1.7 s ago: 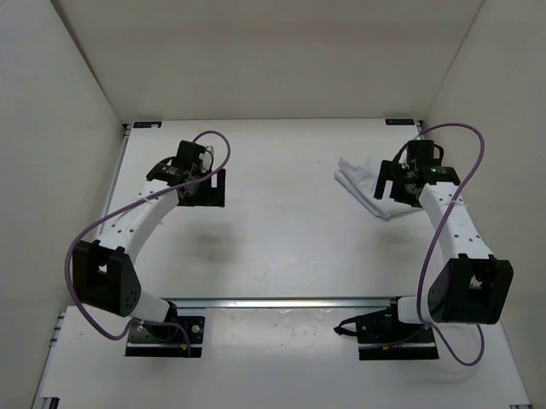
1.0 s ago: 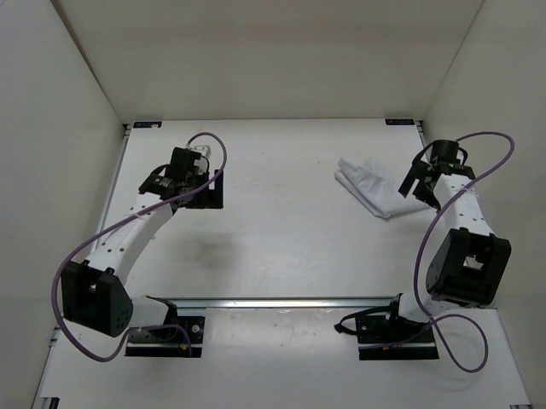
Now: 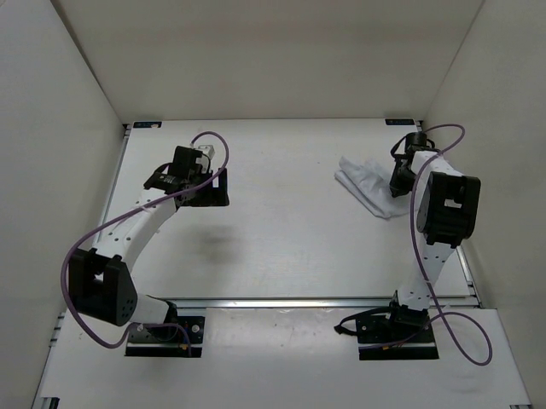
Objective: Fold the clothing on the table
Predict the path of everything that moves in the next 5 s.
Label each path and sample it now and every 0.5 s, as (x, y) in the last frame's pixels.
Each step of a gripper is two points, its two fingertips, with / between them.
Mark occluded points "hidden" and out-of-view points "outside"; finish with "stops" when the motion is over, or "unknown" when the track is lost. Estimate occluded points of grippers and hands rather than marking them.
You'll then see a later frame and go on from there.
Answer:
white cloth garment: (379, 188) (379, 188) (379, 188) (379, 188) (367, 196) (339, 216) (310, 235) (292, 248) stops
robot's left gripper: (201, 201)/(229, 200) (200, 201)/(229, 201) (199, 202)/(227, 202) (200, 203)/(228, 202) (200, 203)/(228, 202) (205, 198)/(232, 197) (208, 206)/(234, 206) (238, 245)/(257, 244) (248, 244)/(263, 244) (254, 244)/(263, 244) (260, 248)/(261, 248)
robot's right gripper: (393, 195)/(393, 195) (371, 162)/(387, 165) (346, 173)/(363, 174) (333, 176)/(349, 173) (346, 169)/(346, 169) (294, 127)/(294, 127) (319, 238)/(320, 238) (326, 220)/(326, 220) stops

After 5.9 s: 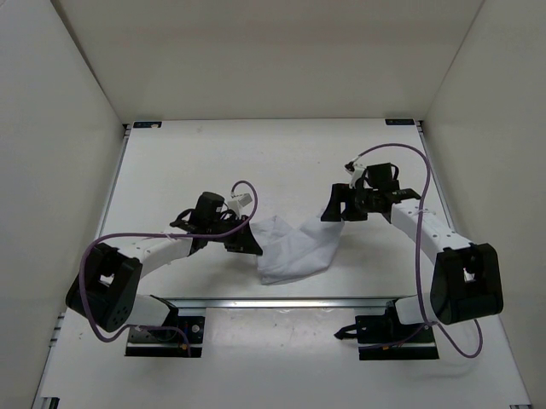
white cloth garment: (295, 249) (295, 249) (295, 249) (295, 249) (295, 248) (294, 236) (298, 123) (294, 172) (289, 195) (285, 118) (278, 258)
robot's left gripper: (262, 251)/(262, 251) (261, 252)/(262, 252) (261, 253)/(262, 253) (259, 253)/(260, 253) (259, 253)/(260, 253) (255, 235)/(256, 235) (244, 92)/(245, 93) (239, 194)/(240, 195) (242, 148)/(244, 148) (231, 114)/(233, 115) (226, 235)/(228, 235)
robot's right gripper: (322, 219)/(336, 218) (319, 214)/(332, 214) (322, 210)/(335, 210) (317, 220)/(328, 218) (319, 221)/(323, 221) (323, 195)/(323, 195) (355, 83)/(355, 83) (348, 193)/(348, 193) (345, 139)/(345, 139) (359, 124)/(359, 124) (334, 245)/(334, 245)

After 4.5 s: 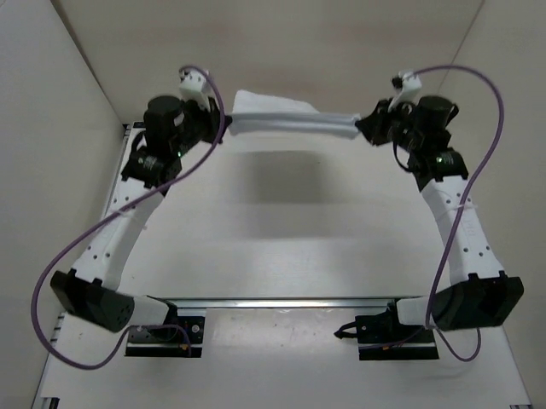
white cloth garment: (285, 117) (278, 260) (276, 271) (274, 268) (271, 266) (271, 266) (271, 265) (276, 259) (296, 243) (296, 242) (295, 234)
robot's left gripper: (231, 114)/(233, 115) (226, 235)/(228, 235) (222, 256)/(224, 256) (221, 251)/(222, 251) (206, 238)/(232, 233) (219, 239)/(219, 239) (215, 252)/(215, 252) (216, 254)/(216, 254) (239, 238)/(239, 238) (249, 252)/(249, 252) (262, 248)/(262, 248)
robot's right gripper: (359, 125)/(359, 125) (334, 245)/(334, 245) (325, 251)/(325, 251) (322, 241)/(322, 241) (320, 227)/(337, 226) (318, 253)/(331, 251) (313, 257)/(324, 255) (320, 248)/(320, 248) (334, 220)/(334, 220) (338, 221)/(338, 221) (301, 212)/(301, 212)

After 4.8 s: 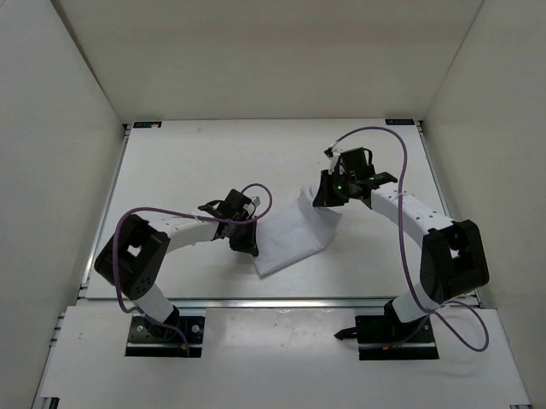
white cloth garment: (295, 233) (294, 235) (290, 233) (286, 231) (283, 229) (284, 230) (284, 230) (282, 231) (282, 232) (282, 232) (277, 234)
robot's left gripper: (257, 252)/(257, 252) (273, 241)/(273, 241) (273, 239)/(273, 239) (268, 236)/(268, 236) (264, 229)/(264, 229) (263, 230)/(263, 230) (262, 228)/(262, 228) (257, 226)/(257, 226) (255, 214)/(255, 214) (256, 225)/(256, 225) (256, 219)/(256, 219)
robot's right gripper: (314, 205)/(314, 205) (279, 223)/(279, 223) (269, 233)/(270, 233) (266, 189)/(278, 189) (296, 236)/(305, 237) (296, 222)/(298, 222) (283, 231)/(283, 231) (270, 250)/(270, 250) (278, 214)/(278, 214) (278, 245)/(278, 245) (260, 249)/(260, 249)

